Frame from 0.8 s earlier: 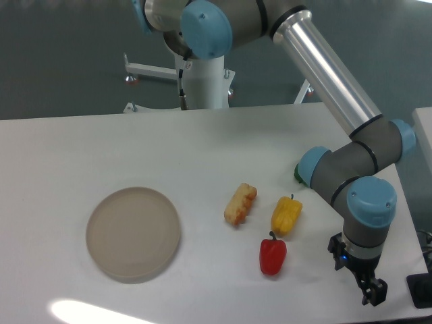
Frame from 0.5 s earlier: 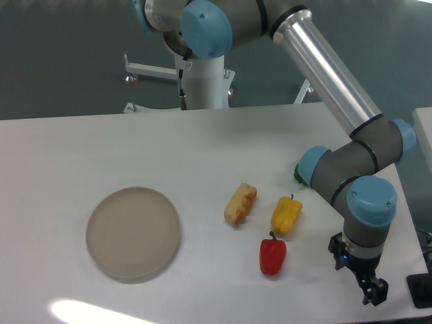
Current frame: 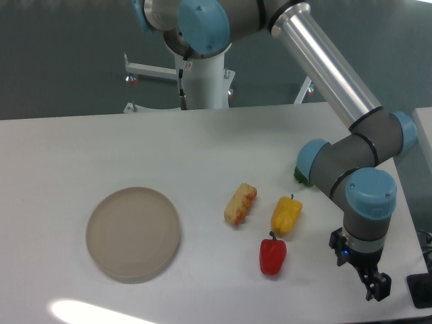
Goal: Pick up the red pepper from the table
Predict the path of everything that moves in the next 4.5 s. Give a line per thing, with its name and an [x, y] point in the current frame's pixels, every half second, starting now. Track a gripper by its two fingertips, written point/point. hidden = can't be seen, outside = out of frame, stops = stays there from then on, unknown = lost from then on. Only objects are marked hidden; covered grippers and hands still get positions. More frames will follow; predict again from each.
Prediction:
red pepper: [273, 256] [273, 256] [273, 256] [273, 256] [273, 256] [273, 256] [274, 257] [279, 257] [287, 255] [292, 253]
gripper: [371, 296]/[343, 264] [367, 288]/[337, 258] [352, 251]/[316, 230] [320, 239]/[282, 230] [307, 252]/[269, 245] [295, 253]/[258, 247] [297, 257]/[261, 251] [292, 258]/[265, 253] [291, 257]/[271, 254] [317, 248]/[294, 241]

